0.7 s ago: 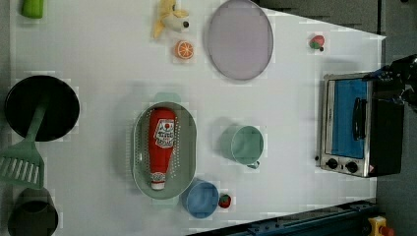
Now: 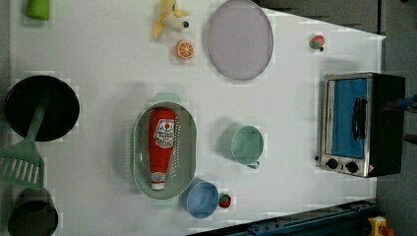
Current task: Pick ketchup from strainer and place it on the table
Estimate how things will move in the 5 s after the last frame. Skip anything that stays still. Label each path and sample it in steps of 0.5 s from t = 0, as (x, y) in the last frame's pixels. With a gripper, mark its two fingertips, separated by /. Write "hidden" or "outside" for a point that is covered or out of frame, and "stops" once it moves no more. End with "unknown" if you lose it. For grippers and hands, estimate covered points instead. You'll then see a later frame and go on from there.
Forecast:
red ketchup bottle: (162, 145) (162, 145) (162, 145) (162, 145) (162, 145) (162, 145) (161, 145) (169, 145) (188, 142) (235, 115) (292, 86)
black robot gripper: (384, 107)/(412, 119) (289, 129)/(320, 138) (223, 146)/(255, 153) (174, 164)/(205, 169) (163, 160)/(192, 163) (155, 153)/(180, 155) (150, 141)/(173, 144) (157, 140)/(180, 144) (175, 135)/(199, 139) (222, 107)/(247, 112) (281, 78)/(304, 83)

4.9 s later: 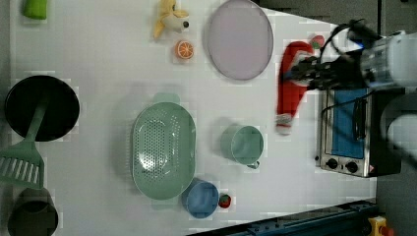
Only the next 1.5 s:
red ketchup bottle: (293, 83) (289, 93) (285, 102) (281, 112)
black robot gripper: (281, 76)/(305, 81) (279, 86)/(300, 90) (276, 96)/(295, 100) (273, 106)/(291, 109)

